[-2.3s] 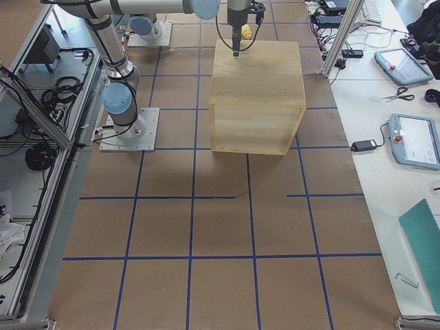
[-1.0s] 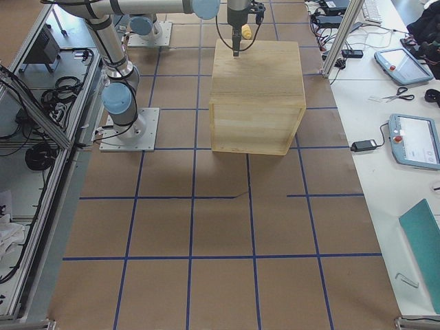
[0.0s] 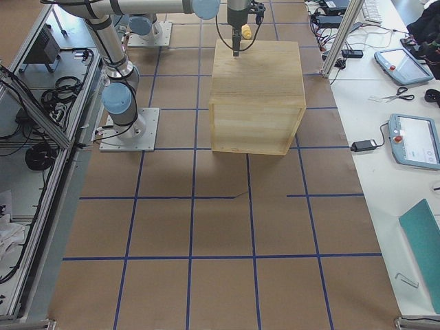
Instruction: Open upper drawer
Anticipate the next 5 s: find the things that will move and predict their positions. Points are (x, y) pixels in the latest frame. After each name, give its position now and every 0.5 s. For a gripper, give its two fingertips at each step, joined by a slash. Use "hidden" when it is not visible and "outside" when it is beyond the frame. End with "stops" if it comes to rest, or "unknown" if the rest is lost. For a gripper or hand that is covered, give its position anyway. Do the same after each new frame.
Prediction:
robot's left gripper: outside outside outside/(247, 9) (245, 11)/(250, 19) (247, 23)/(252, 31) (248, 33)/(254, 40) (248, 39)/(254, 46) (248, 43)/(253, 50) stops

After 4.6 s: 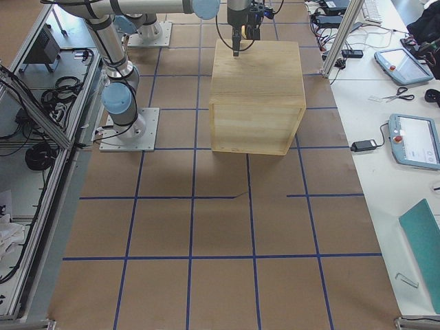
wooden upper drawer: hidden hidden hidden hidden (257, 70) (257, 68) (257, 65) (257, 62) stops
robot's left gripper: (248, 46)/(253, 53) (248, 44)/(254, 52) (249, 42)/(254, 50) (249, 41)/(254, 49) (249, 39)/(254, 47) (250, 38)/(255, 46) (251, 36)/(256, 44) (252, 31)/(257, 40) (253, 28)/(257, 37) (254, 27)/(258, 35) (254, 24)/(259, 33)

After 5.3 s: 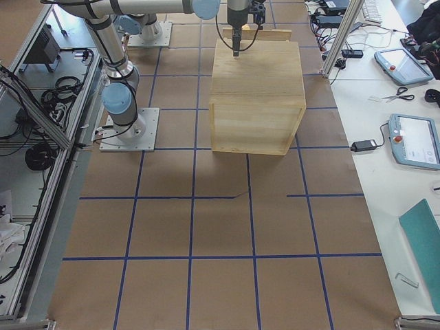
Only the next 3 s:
robot's left gripper: (254, 22)/(259, 30) (253, 21)/(258, 29) outside/(257, 7) outside outside outside outside

